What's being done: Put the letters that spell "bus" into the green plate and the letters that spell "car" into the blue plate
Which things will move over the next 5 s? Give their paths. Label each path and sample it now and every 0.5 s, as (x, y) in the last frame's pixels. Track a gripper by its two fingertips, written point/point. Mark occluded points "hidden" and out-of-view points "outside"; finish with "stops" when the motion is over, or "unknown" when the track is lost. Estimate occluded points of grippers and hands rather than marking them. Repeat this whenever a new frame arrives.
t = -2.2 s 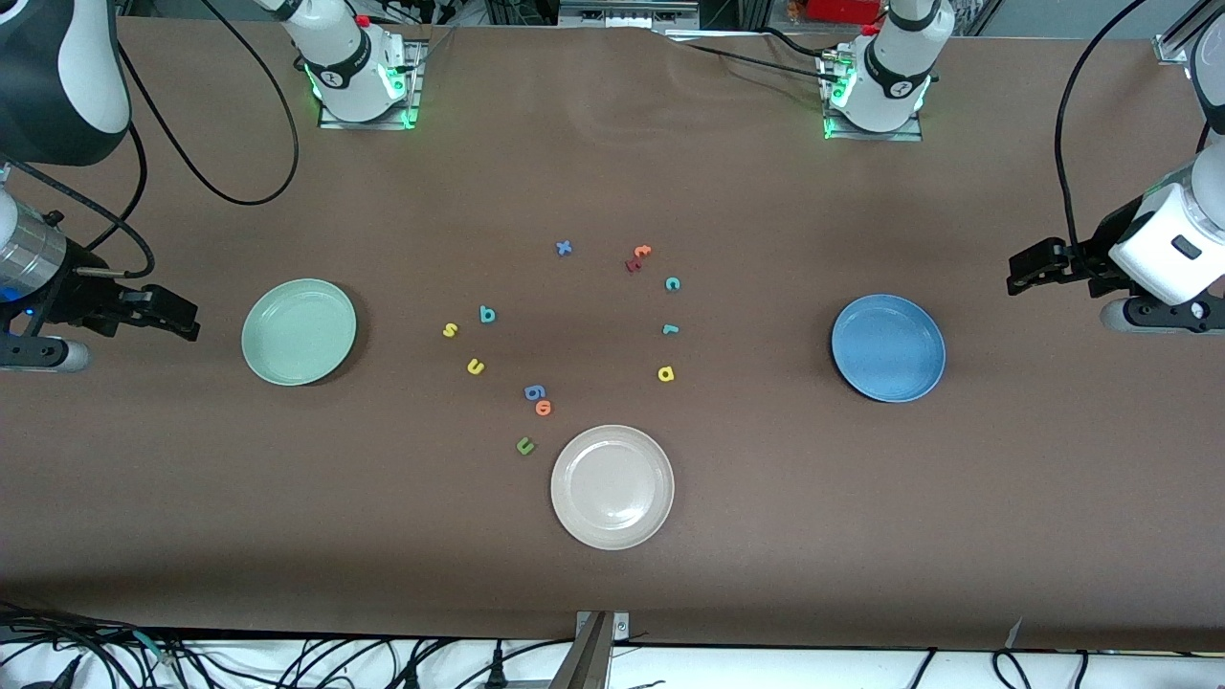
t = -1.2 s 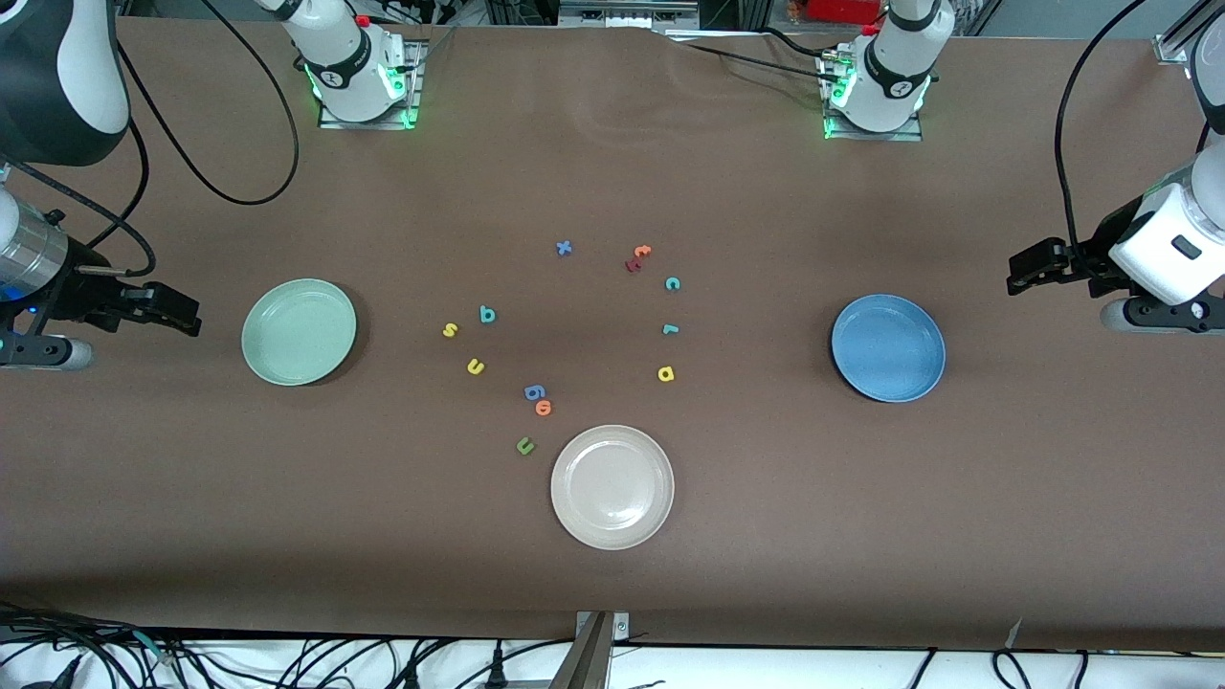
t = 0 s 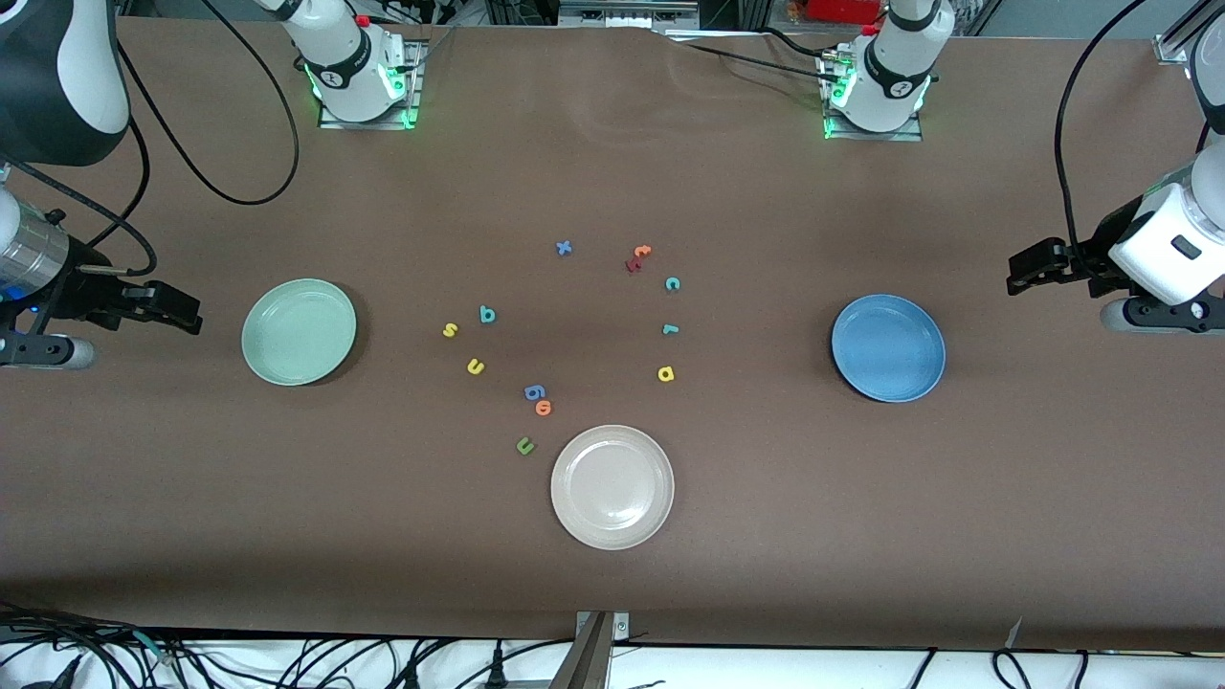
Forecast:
robot's left gripper: (1012, 286)/(1088, 289) (1012, 286)/(1088, 289) (1012, 286)/(1088, 289) (1011, 287)/(1087, 289) (1011, 287)/(1087, 289) (1005, 286)/(1080, 289) (955, 287)/(1028, 295) (837, 322)/(898, 337) (770, 338)/(825, 355) (718, 344)/(771, 360) (679, 339)/(731, 352)
robot's right gripper: (122, 323)/(195, 327) (130, 324)/(203, 327) (172, 306)/(241, 314) (292, 321)/(353, 334) (360, 328)/(412, 341) (402, 320)/(447, 334) (425, 326)/(464, 340) (438, 321)/(473, 337) (440, 322)/(471, 336) (443, 324)/(467, 334) (450, 327)/(461, 332)

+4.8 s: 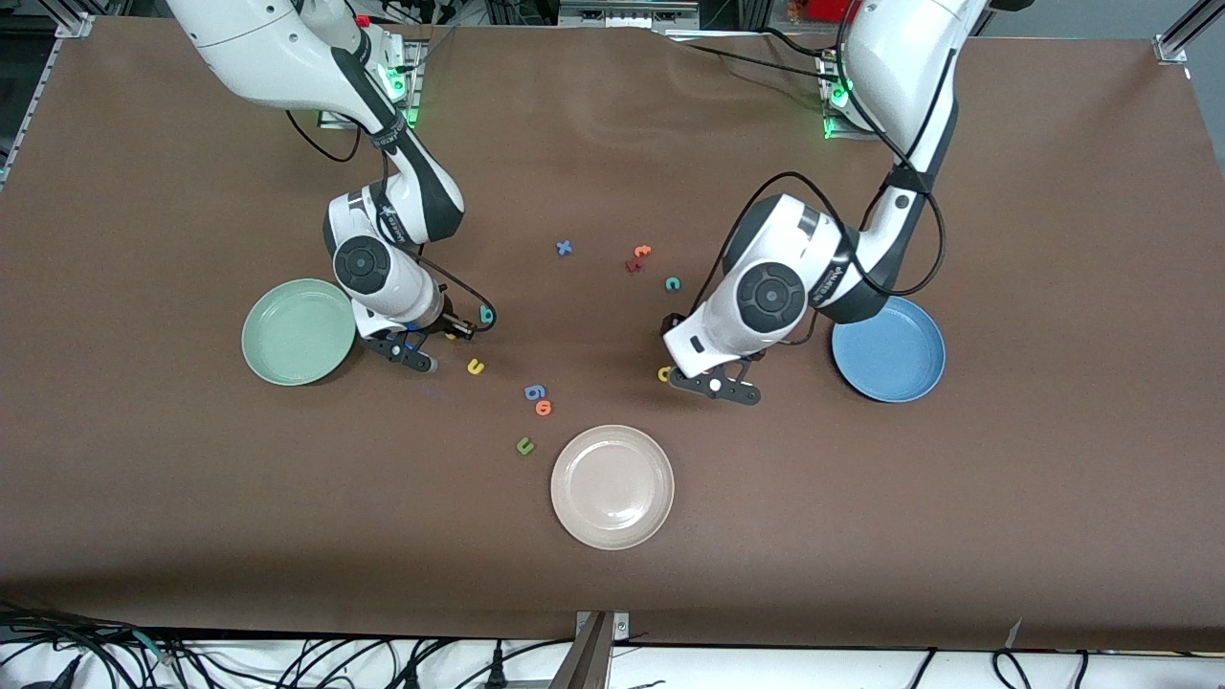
yellow letter s: (450, 331) hidden hidden hidden hidden hidden hidden hidden hidden hidden (272, 327)
robot's left gripper: (678, 336)/(730, 350) (680, 340)/(732, 353) (684, 344)/(737, 356) (671, 359)/(722, 365) (645, 354)/(694, 356) (645, 364)/(691, 364) (638, 369)/(683, 367) (642, 370)/(680, 367) (655, 374)/(674, 372) (657, 374)/(672, 373) (675, 382)/(690, 381)
robot's right gripper: (450, 327)/(461, 332) (443, 326)/(453, 331) (369, 319)/(382, 324) (278, 318)/(291, 320) (269, 323)/(281, 325) (255, 324)/(288, 328) (281, 315)/(330, 328) (393, 304)/(436, 327) (459, 307)/(500, 326) (459, 307)/(501, 317) (474, 312)/(490, 316)

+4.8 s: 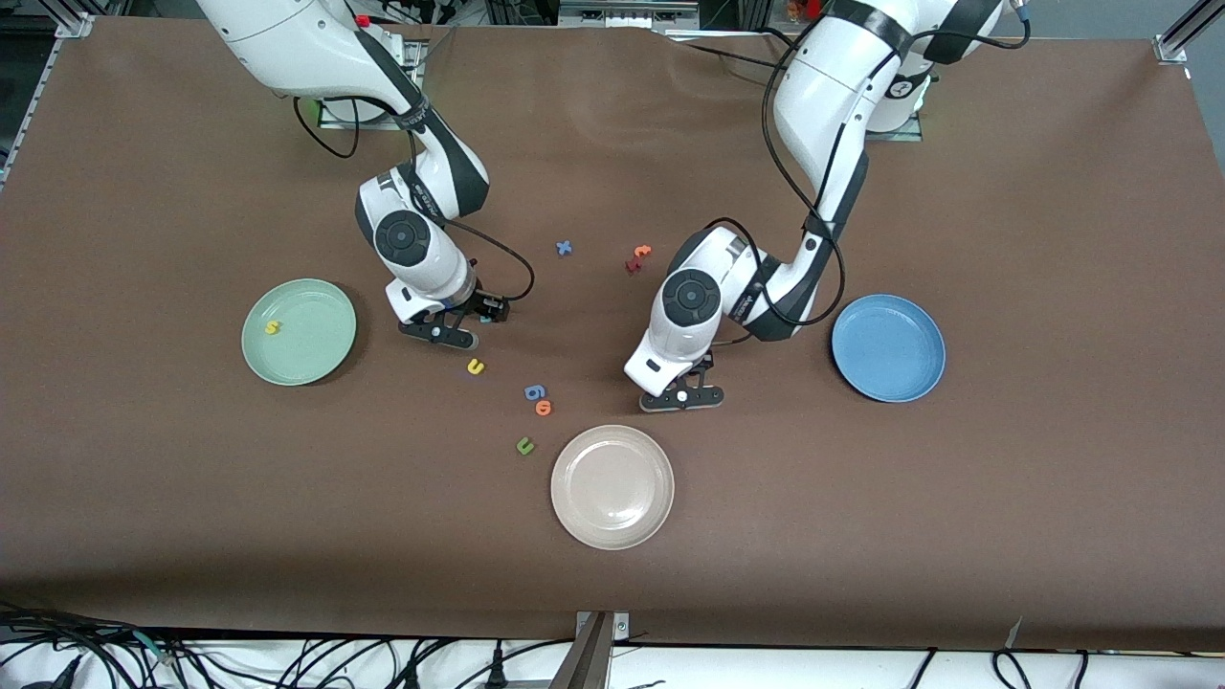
robot's left gripper: (658, 375)/(673, 374) (714, 385)/(730, 385) (781, 377)/(797, 379) (861, 363)/(877, 366) (878, 338)/(899, 343) (847, 330)/(898, 343) (700, 299)/(752, 304) (643, 312)/(693, 315) (642, 318)/(691, 320) stops
robot's right gripper: (466, 310)/(496, 317) (475, 313)/(488, 316) (421, 311)/(436, 315) (324, 315)/(339, 318) (294, 313)/(309, 315) (286, 312)/(315, 315) (301, 321)/(348, 329) (377, 333)/(419, 355) (437, 342)/(471, 370) (457, 345)/(490, 375) (464, 351)/(490, 374)

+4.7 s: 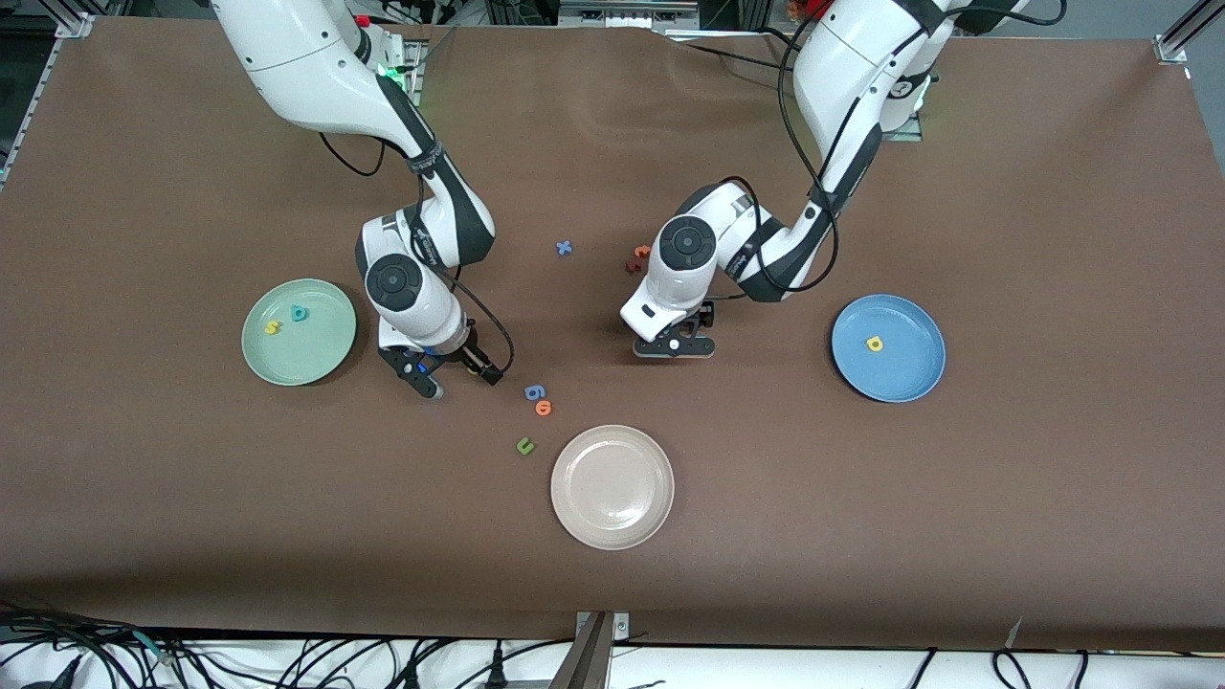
robot's left gripper: (641, 325)/(688, 326) (647, 324)/(681, 325) (654, 326)/(675, 326) (658, 326)/(673, 327) (689, 331)/(705, 332) (777, 325)/(793, 329) (886, 323)/(903, 328) (867, 313)/(898, 323) (808, 309)/(858, 320) (697, 277)/(747, 279) (655, 273)/(702, 270)
robot's right gripper: (459, 345)/(492, 375) (471, 359)/(487, 373) (475, 362)/(485, 371) (421, 347)/(432, 354) (331, 331)/(345, 337) (313, 322)/(326, 326) (308, 323)/(321, 327) (323, 326)/(336, 330) (317, 325)/(343, 334) (285, 326)/(331, 340) (203, 287)/(259, 300)

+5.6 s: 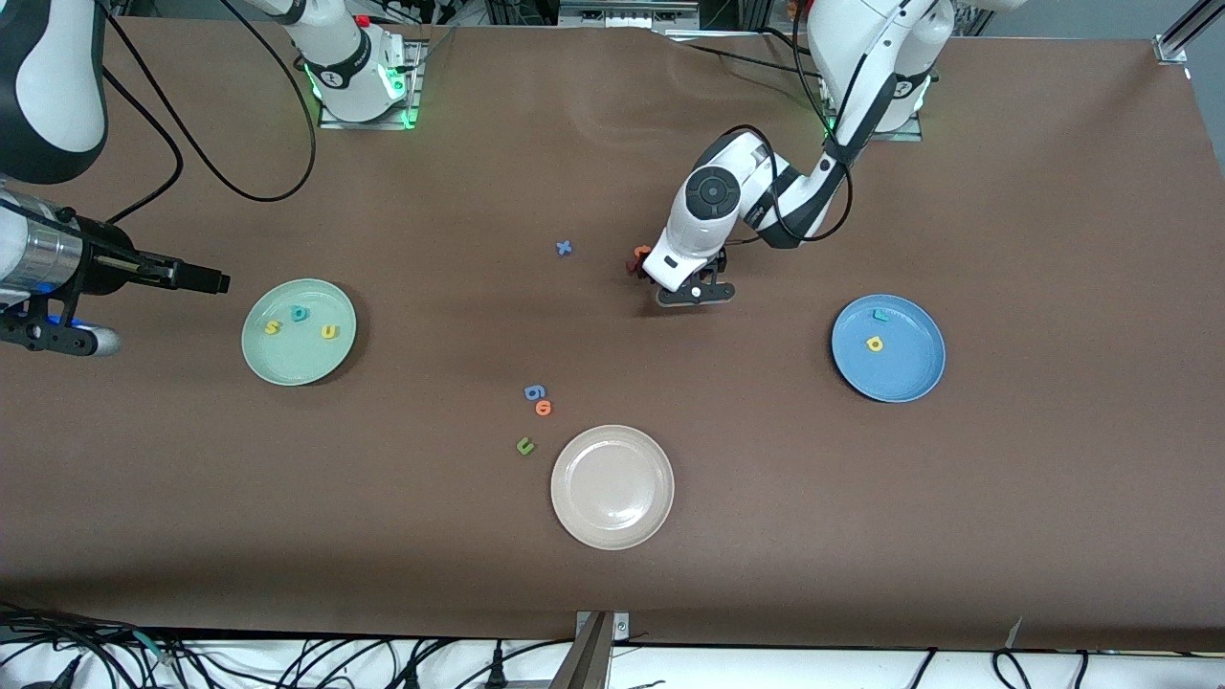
robot's left gripper: (653, 277)/(698, 273) (657, 278)/(694, 275) (663, 279)/(687, 277) (668, 280)/(683, 279) (673, 286)/(687, 285) (750, 319)/(765, 320) (862, 339)/(877, 343) (872, 342)/(912, 353) (932, 356)/(989, 363) (1004, 321)/(1068, 324) (1059, 271)/(1134, 274)
robot's right gripper: (161, 271)/(224, 283) (148, 271)/(211, 284) (136, 274)/(200, 283) (138, 277)/(204, 283) (138, 278)/(205, 285) stops

